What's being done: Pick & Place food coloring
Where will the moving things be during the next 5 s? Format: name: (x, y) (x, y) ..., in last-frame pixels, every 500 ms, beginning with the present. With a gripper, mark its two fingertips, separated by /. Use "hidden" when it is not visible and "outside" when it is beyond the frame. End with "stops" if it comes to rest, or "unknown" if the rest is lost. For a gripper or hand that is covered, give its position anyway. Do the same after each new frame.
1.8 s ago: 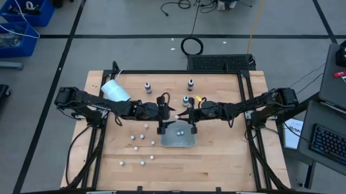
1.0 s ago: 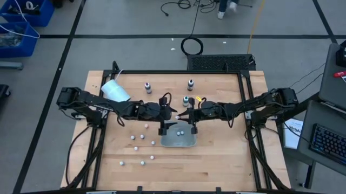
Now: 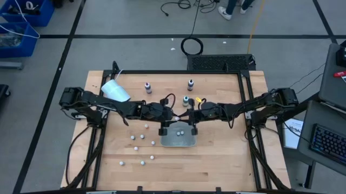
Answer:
small white bottle cap: (177, 119) (177, 119) (177, 119) (178, 118) (173, 119) (167, 123) hidden hidden hidden hidden (172, 134)
robot's left gripper: (178, 115)/(178, 121) (179, 115)/(179, 120) (179, 115)/(179, 120) (179, 116)/(179, 119) (175, 116)/(175, 118) (167, 131)/(167, 133) (171, 132)/(171, 134) (173, 132)/(173, 134) (173, 132)/(173, 135) (174, 130)/(173, 137) (169, 120)/(168, 128)
robot's right gripper: (177, 119)/(177, 117) (177, 120)/(177, 118) (177, 120)/(177, 118) (177, 120)/(177, 118) (178, 121)/(178, 117) (181, 118)/(181, 113) stops

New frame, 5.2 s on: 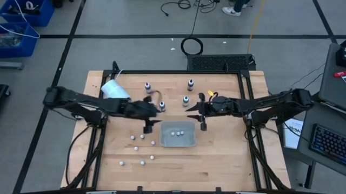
small white bottle cap: hidden (146, 126) (146, 126) (146, 126) (146, 126) (146, 126) (146, 126) (146, 126) (148, 126) (151, 124) (154, 123)
robot's left gripper: (162, 112)/(162, 121) (146, 107)/(146, 115) (143, 114)/(142, 122) (146, 118)/(147, 126) (148, 122)/(148, 130) (146, 120)/(147, 127) (146, 121)/(148, 128) (147, 122)/(148, 128) (147, 124)/(148, 128) (147, 125)/(148, 128) (153, 123)/(153, 127)
robot's right gripper: (186, 115)/(186, 111) (190, 111)/(190, 106) (191, 113)/(191, 108) (191, 111)/(191, 107) (200, 108)/(201, 104) (208, 105)/(209, 101) stops

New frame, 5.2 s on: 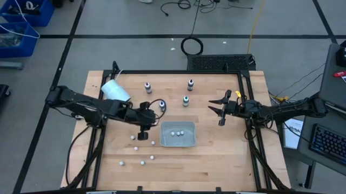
small white bottle cap: (156, 123) hidden hidden hidden hidden hidden hidden hidden (172, 144) stops
robot's left gripper: (157, 122)/(157, 125) (167, 136)/(166, 139) (171, 139)/(170, 142) (175, 139)/(174, 142) (175, 138)/(174, 142) (175, 140)/(173, 143) (174, 141)/(173, 144) (174, 142)/(173, 145) (174, 140)/(172, 147) (174, 138)/(172, 146) (157, 129)/(157, 137)

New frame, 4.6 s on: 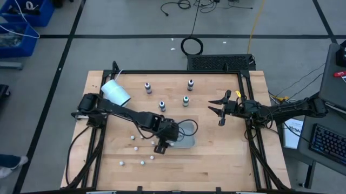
small white bottle cap: (153, 143) hidden hidden hidden hidden hidden hidden hidden (170, 125) (184, 120) (184, 121)
robot's left gripper: (173, 137)/(170, 145) (155, 131)/(155, 139) (155, 138)/(154, 146) (158, 138)/(156, 146) (157, 140)/(155, 147) (158, 140)/(156, 148) (157, 143)/(156, 145) (154, 141)/(153, 143) (168, 121)/(168, 123) (179, 115)/(179, 116) (180, 117)/(179, 119)
robot's right gripper: (207, 106)/(208, 102) (207, 106)/(208, 102) (207, 106)/(208, 102) (207, 106)/(208, 102) (207, 106)/(208, 101) (208, 105)/(208, 101) (208, 105)/(208, 101) (208, 105)/(208, 101) (204, 108)/(205, 104) (187, 124)/(187, 117) (182, 120)/(183, 114)

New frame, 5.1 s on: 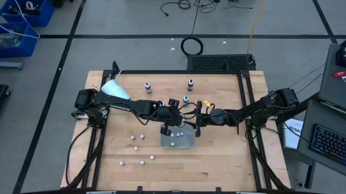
small white bottle cap: (184, 121) (183, 122) (183, 122) (183, 122) (183, 122) (183, 122) (183, 122) (183, 124) (184, 129) (186, 130) hidden
robot's left gripper: (180, 117)/(179, 119) (180, 119)/(179, 121) (182, 121)/(181, 123) (182, 121)/(181, 123) (182, 122)/(182, 124) (182, 122)/(181, 123) (182, 121)/(181, 124) (182, 118)/(180, 123) (180, 119)/(178, 124) (176, 123)/(174, 127) (160, 110)/(160, 112)
robot's right gripper: (182, 121)/(182, 115) (182, 126)/(181, 119) (182, 123)/(181, 119) (181, 123)/(181, 120) (181, 125)/(181, 120) (181, 125)/(181, 120) (181, 123)/(181, 121) (182, 123)/(182, 122) (183, 132)/(182, 131) (189, 132)/(189, 131) (185, 131)/(185, 130)

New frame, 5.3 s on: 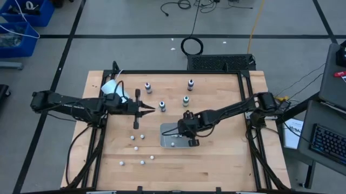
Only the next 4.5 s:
robot's left gripper: (156, 108)/(156, 110) (156, 109)/(156, 110) (156, 109)/(156, 110) (156, 109)/(156, 110) (155, 113)/(155, 114) (148, 128)/(148, 130) (144, 133)/(143, 140) stops
robot's right gripper: (185, 133)/(185, 132) (187, 133)/(187, 132) (187, 133)/(187, 131) (186, 134)/(186, 130) (188, 129)/(188, 125) (196, 120)/(196, 117) (201, 119)/(201, 114) (206, 117)/(206, 113) stops

